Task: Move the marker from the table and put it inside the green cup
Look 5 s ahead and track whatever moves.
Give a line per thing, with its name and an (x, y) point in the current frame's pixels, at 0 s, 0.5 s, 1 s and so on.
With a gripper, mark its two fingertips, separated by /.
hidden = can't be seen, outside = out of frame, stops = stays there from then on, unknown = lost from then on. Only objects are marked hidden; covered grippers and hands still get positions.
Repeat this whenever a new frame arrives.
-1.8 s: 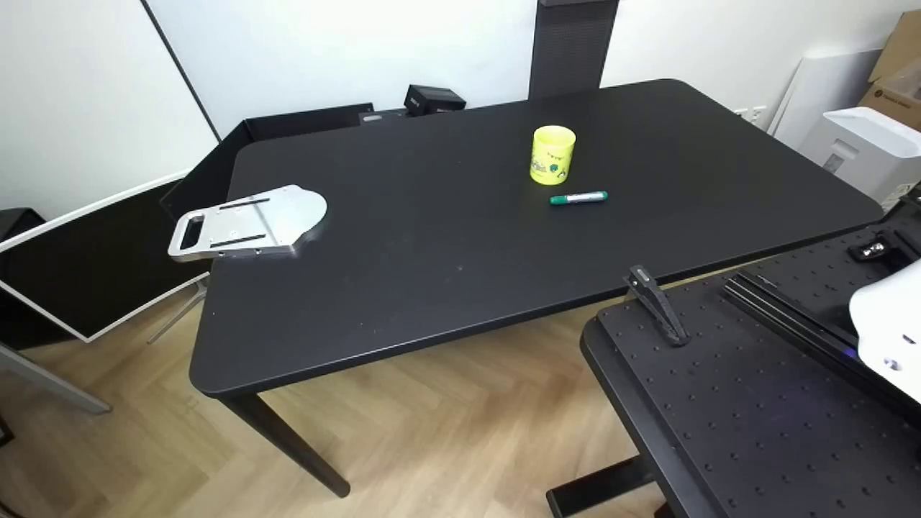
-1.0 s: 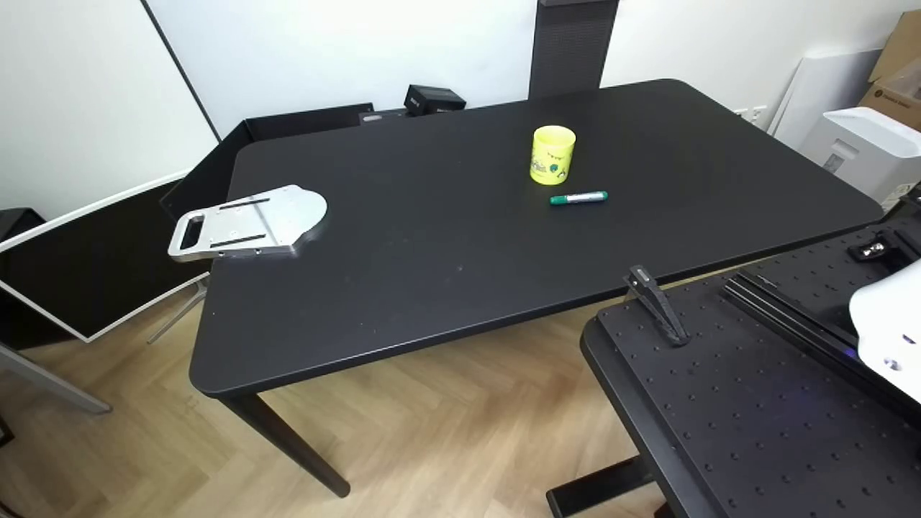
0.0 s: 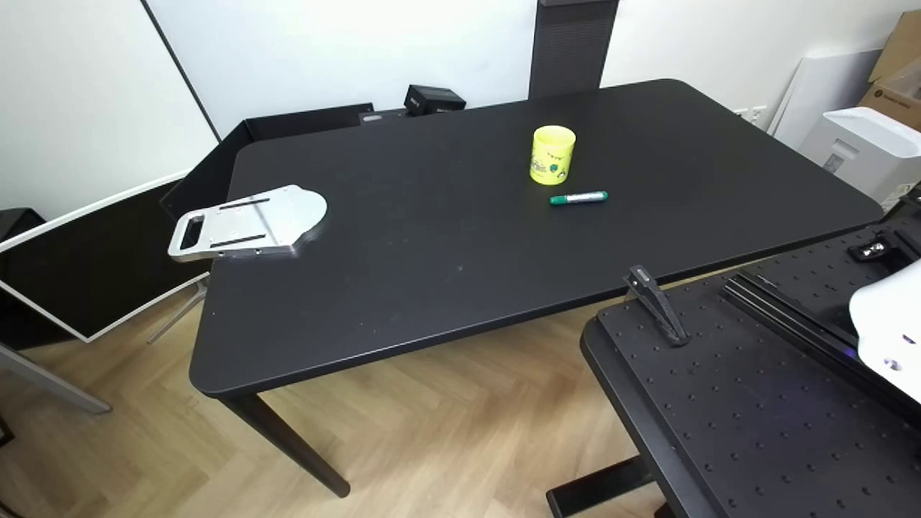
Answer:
gripper: outside outside outside outside outside/(667, 6) outside/(660, 15) outside/(658, 16) (620, 22)/(649, 47) (618, 70)/(643, 94) (604, 100)/(627, 123) (588, 121)/(610, 142)

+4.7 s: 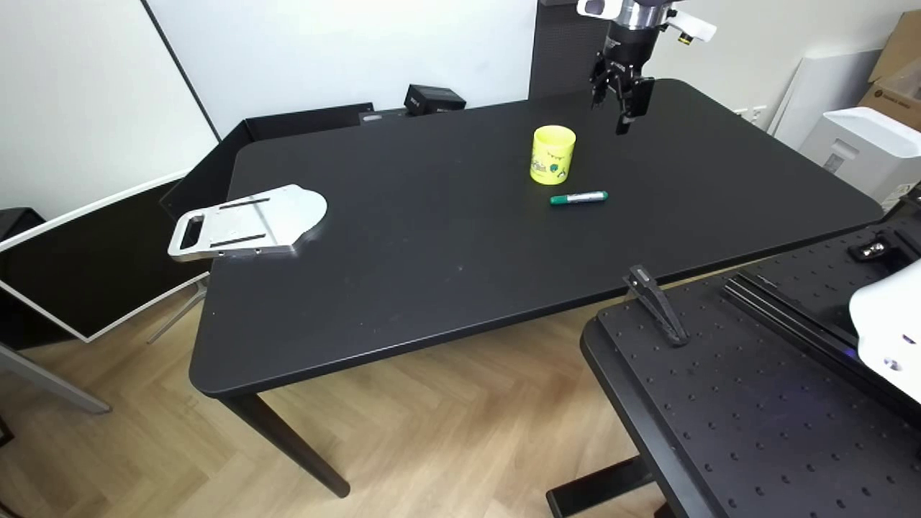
green and white marker: (578, 199) (578, 199) (578, 199) (578, 199) (578, 199) (579, 199) (580, 200) (588, 195) (603, 168) (620, 130) (616, 104)
gripper: (596, 110)/(619, 132) (588, 120)/(610, 142) (591, 130)/(613, 152) (601, 165)/(619, 186) (596, 179)/(612, 201) (590, 186)/(605, 208) (591, 196)/(600, 209) (598, 196)/(601, 201) (627, 165)/(631, 170) (644, 117)/(650, 121) (630, 88)/(637, 92)

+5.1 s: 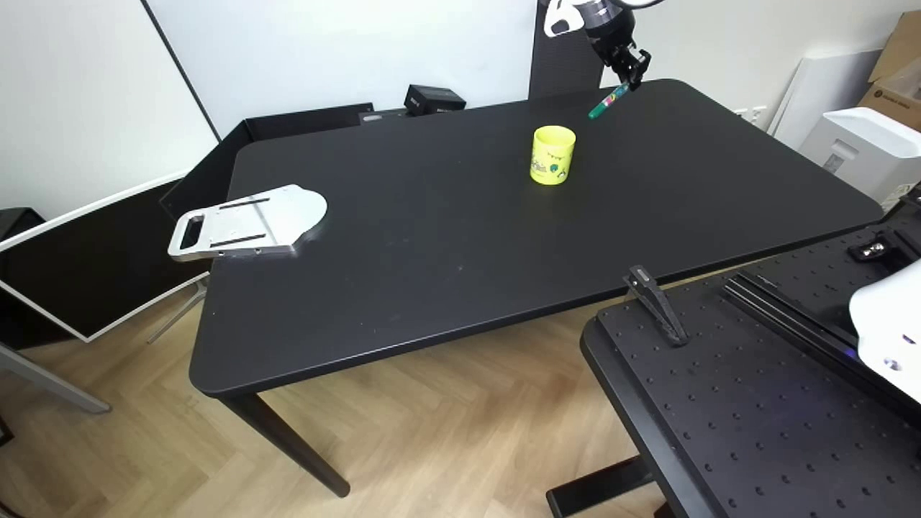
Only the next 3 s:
green and white marker: (612, 98) (597, 95) (579, 106) (563, 132) (559, 140) stops
gripper: (625, 83)/(633, 87) (610, 77)/(618, 81) (589, 88)/(597, 93) (573, 112)/(581, 116) (562, 114)/(582, 128) (558, 96)/(586, 116) (560, 76)/(588, 98)

